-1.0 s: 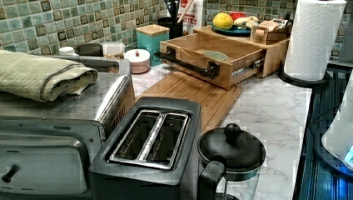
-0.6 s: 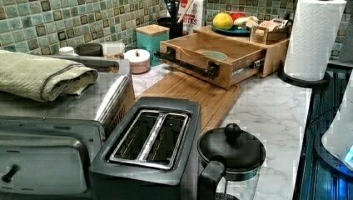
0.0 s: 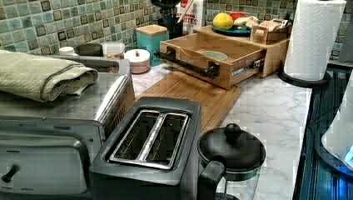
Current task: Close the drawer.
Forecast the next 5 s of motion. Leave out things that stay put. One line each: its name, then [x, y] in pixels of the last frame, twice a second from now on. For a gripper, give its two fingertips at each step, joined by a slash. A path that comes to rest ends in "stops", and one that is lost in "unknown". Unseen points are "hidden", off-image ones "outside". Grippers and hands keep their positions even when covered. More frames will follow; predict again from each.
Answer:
wooden drawer with black handle: [212, 57] [212, 57] [212, 57] [212, 57] [212, 57] [213, 57] [218, 55] [227, 52] [237, 49] [240, 48] [243, 46]
small green bowl: [214, 58] [214, 58] [214, 58] [214, 58] [215, 58] [215, 58] [220, 56] [226, 54] hidden hidden hidden
black robot gripper: [171, 36]/[174, 37] [167, 44]/[171, 45] [164, 52]/[167, 53] [160, 59]/[163, 60] [167, 64]/[170, 65] [176, 68]/[179, 69] [183, 68]/[186, 69] [192, 64]/[196, 65] [204, 60]/[207, 61] [208, 58]/[212, 59] [213, 56]/[216, 57]

